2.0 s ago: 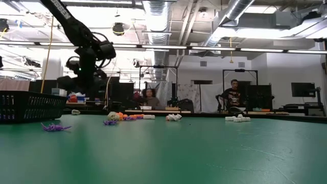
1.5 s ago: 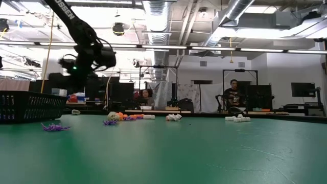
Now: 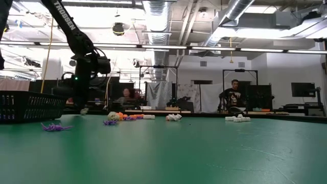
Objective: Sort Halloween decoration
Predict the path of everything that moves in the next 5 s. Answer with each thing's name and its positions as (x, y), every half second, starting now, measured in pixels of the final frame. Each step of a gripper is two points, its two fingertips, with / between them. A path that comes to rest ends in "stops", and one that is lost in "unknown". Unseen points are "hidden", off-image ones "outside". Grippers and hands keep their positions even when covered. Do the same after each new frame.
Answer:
small beige toy skull: (84, 111) (91, 112) (96, 112) (99, 113) (107, 113) (115, 113) stops
robot's left gripper: (76, 113)/(76, 113) (91, 115)/(91, 115) (97, 107)/(97, 107) (91, 108)/(91, 108) (98, 118)/(98, 118) (119, 91)/(119, 91) (108, 27)/(108, 27) (89, 22)/(89, 22) (89, 36)/(89, 36) (88, 50)/(88, 50) (88, 51)/(88, 51)
robot's right gripper: outside outside/(326, 42) outside/(319, 44) outside/(317, 43) (326, 43)/(315, 43) (261, 26)/(262, 26) (180, 43)/(188, 41) (126, 68)/(133, 69) (112, 92)/(123, 91) (112, 103)/(124, 102) (111, 105)/(123, 105)

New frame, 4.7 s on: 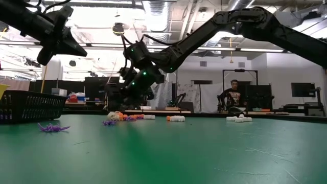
small beige toy skull: (117, 113) (117, 113) (123, 113) (126, 113) (126, 113) (126, 113) hidden hidden hidden hidden (168, 61)
robot's left gripper: (87, 54)/(87, 54) (88, 52)/(88, 52) (88, 52)/(88, 52) (88, 53)/(88, 53) (87, 53)/(88, 53) (85, 58)/(87, 53) (85, 58)/(87, 53) (85, 58)/(87, 53) (83, 60)/(86, 55) (83, 60)/(86, 56) (88, 64)/(90, 60)
robot's right gripper: (112, 103)/(124, 103) (113, 108)/(123, 109) (118, 113)/(121, 113) (120, 101)/(122, 100) (113, 95)/(117, 95) (114, 108)/(121, 106) (121, 116)/(128, 114) (123, 117)/(127, 116) (123, 116)/(126, 116) (137, 87)/(139, 88) (208, 39)/(207, 43)

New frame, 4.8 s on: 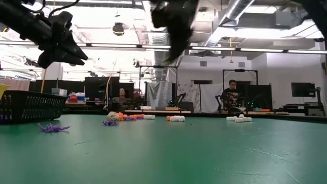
small orange bottle: (139, 116) (139, 116) (139, 116) (139, 116) (139, 116) (139, 116) (139, 116) (139, 116) (140, 113) (147, 100) (152, 89)
robot's left gripper: (85, 62)/(87, 58) (98, 60)/(100, 55) (110, 59)/(111, 53) (111, 61)/(113, 56) (111, 62)/(113, 56) (110, 52)/(111, 44) (106, 44)/(107, 36) (103, 41)/(103, 33) (102, 44)/(103, 36) stops
robot's right gripper: (171, 60)/(172, 62) outside outside outside outside (313, 33)/(318, 44) (180, 60)/(186, 60) (150, 96)/(158, 97) (141, 116)/(149, 116) (145, 116)/(147, 116) (147, 78)/(148, 78)

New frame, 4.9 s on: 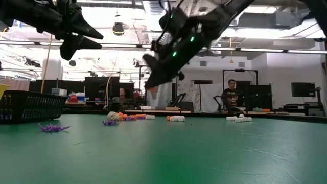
robot's right gripper: (145, 86)/(146, 86) (204, 44)/(205, 45) outside outside outside (196, 31)/(201, 34) (147, 57)/(151, 60) (131, 94)/(140, 96) (130, 101)/(141, 101) (134, 106)/(145, 106) (133, 115)/(145, 115)

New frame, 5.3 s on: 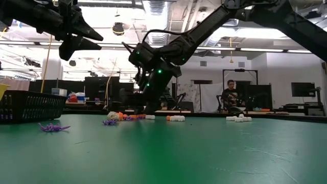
robot's left gripper: (101, 46)/(102, 39) (101, 47)/(102, 39) (101, 47)/(102, 39) (101, 47)/(102, 39) (101, 47)/(102, 39) (100, 47)/(102, 40) (100, 47)/(102, 40) (100, 47)/(102, 40) (100, 48)/(102, 40) (100, 50)/(102, 42) (95, 58)/(98, 53)
robot's right gripper: (135, 116)/(143, 116) (136, 114)/(137, 114) (126, 102)/(126, 102) (129, 106)/(142, 107) (130, 113)/(143, 113) (131, 114)/(142, 114) (131, 114)/(141, 114) (134, 116)/(139, 116) (135, 116)/(135, 116) (126, 103)/(126, 103) (149, 96)/(152, 94)

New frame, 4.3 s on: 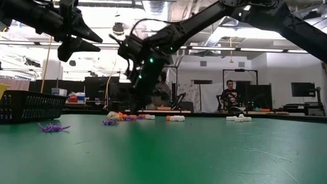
small orange bottle: (129, 117) (129, 117) (129, 117) (129, 117) (130, 117) (137, 119) (141, 120) stops
robot's left gripper: (100, 48)/(102, 40) (99, 49)/(101, 42) (107, 72)/(108, 70) (127, 97)/(127, 97) (124, 118)/(124, 118) (143, 119)/(143, 119) (138, 69)/(138, 69) (102, 23)/(101, 20) (91, 25)/(90, 17) (91, 28)/(89, 20) (90, 29)/(89, 22)
robot's right gripper: (131, 113)/(131, 113) (126, 97)/(128, 97) (175, 58)/(177, 56) outside outside outside (199, 18)/(202, 18) (147, 68)/(156, 68) (137, 108)/(143, 103) (139, 120)/(144, 115) (145, 117)/(146, 116)

